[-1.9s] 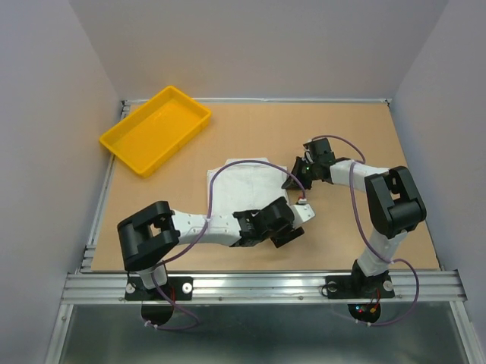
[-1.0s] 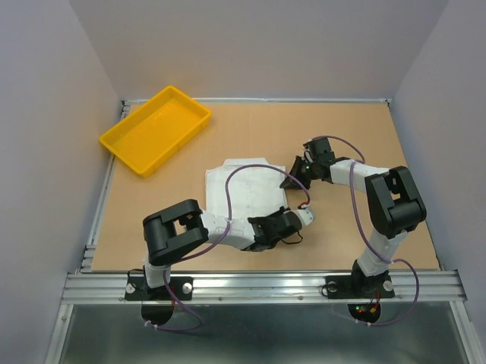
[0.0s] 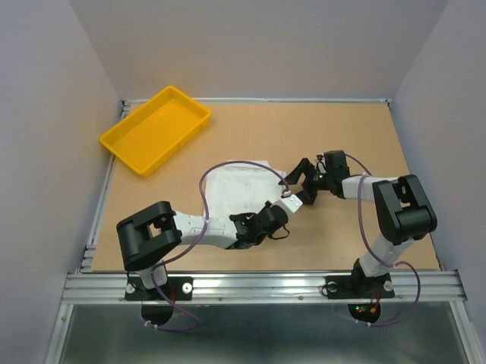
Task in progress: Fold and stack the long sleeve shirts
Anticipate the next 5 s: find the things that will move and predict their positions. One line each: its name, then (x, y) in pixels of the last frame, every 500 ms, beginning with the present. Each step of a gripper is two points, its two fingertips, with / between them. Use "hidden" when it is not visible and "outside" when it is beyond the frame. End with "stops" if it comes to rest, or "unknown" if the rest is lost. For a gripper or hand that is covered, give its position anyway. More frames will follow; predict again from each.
white long sleeve shirt: (245, 193) (245, 193) (254, 190) (275, 181) (341, 143) (352, 140) (315, 167) (287, 187) stops
robot's left gripper: (273, 217)/(273, 217) (276, 214)/(276, 214) (266, 209)/(278, 219) (225, 168)/(243, 172) (210, 166)/(228, 167) (204, 166)/(223, 166) (201, 180)/(219, 179) (194, 184)/(212, 182) (172, 176)/(192, 168) (159, 168)/(182, 160) (228, 169)/(248, 182)
robot's right gripper: (278, 184)/(288, 198) (261, 192)/(268, 203) (266, 198)/(266, 198) (284, 185)/(284, 185) (330, 149)/(330, 149) (317, 138)/(317, 138) (279, 185)/(279, 185) (265, 204)/(272, 195) (248, 213)/(260, 199) (238, 195)/(255, 184) (305, 163)/(327, 173)

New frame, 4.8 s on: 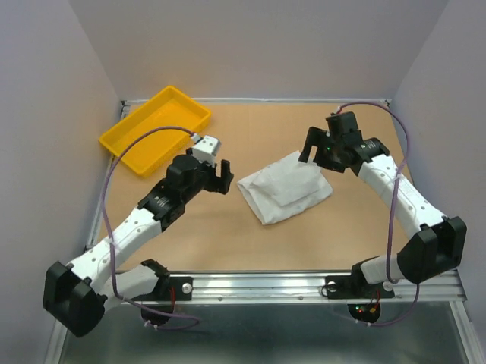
robot's left gripper: (211, 166)/(232, 174) (274, 183)/(285, 201) (284, 190)/(292, 206) (286, 188)/(294, 204) (268, 159)/(280, 171) (244, 145)/(259, 151) (232, 155)/(248, 155) (239, 180)/(248, 178) (236, 187)/(245, 185) (229, 185)/(240, 182) (248, 176)/(260, 176)
robot's right gripper: (298, 160)/(321, 167) (314, 162)/(332, 175) (326, 155)/(344, 170) (328, 154)/(346, 169) (330, 153)/(348, 169) (326, 156)/(346, 169) (305, 164)/(320, 173) (262, 179)/(268, 181) (261, 219)/(261, 219) (265, 228)/(265, 228) (301, 167)/(303, 169)

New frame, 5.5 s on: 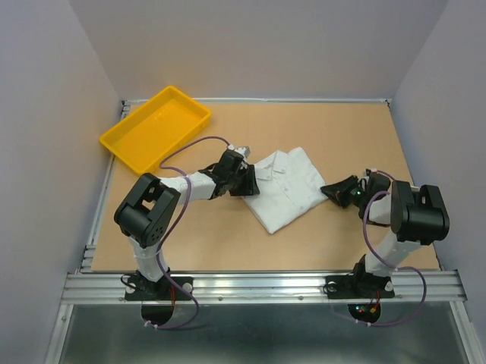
white long sleeve shirt: (283, 190) (283, 190) (285, 188) (289, 185) (292, 184) (292, 184) (290, 182) (324, 155) (346, 141) stops
robot's left gripper: (248, 192)/(258, 192) (229, 181)/(248, 178) (234, 194)/(245, 192) (242, 173)/(251, 172) (217, 166)/(235, 164) (202, 171)/(221, 172) (196, 169)/(216, 170) (191, 170)/(212, 170) stops
robot's right gripper: (321, 187)/(322, 189) (331, 175)/(338, 187) (309, 196)/(319, 208) (313, 198)/(325, 211) (323, 170)/(336, 178) (320, 182)/(330, 186) (323, 179)/(323, 179) (351, 151)/(351, 151) (381, 135)/(398, 139) (355, 149)/(363, 164) (352, 157)/(352, 170)

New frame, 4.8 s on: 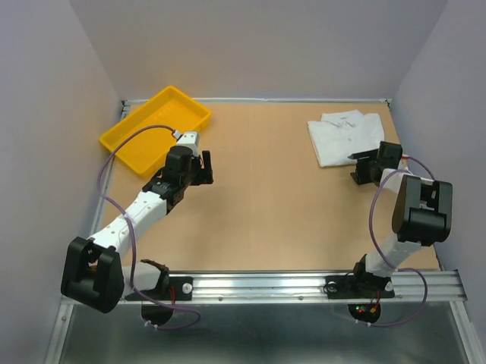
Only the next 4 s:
white long sleeve shirt: (349, 139) (349, 137) (351, 127) (352, 121) (350, 125) stops
robot's left gripper: (191, 171)/(211, 171) (191, 171)/(211, 171) (189, 172)/(210, 171) (188, 173)/(209, 172) (188, 171)/(208, 171) (187, 168)/(207, 167) (165, 157)/(191, 153) (112, 203)/(134, 191) (110, 224)/(130, 210)
robot's right gripper: (350, 158)/(352, 173) (356, 160)/(355, 165) (357, 148)/(357, 148) (356, 138)/(356, 138) (355, 149)/(355, 149) (362, 135)/(356, 154) (381, 136)/(394, 159) (428, 180)/(457, 193) (413, 220)/(443, 228)

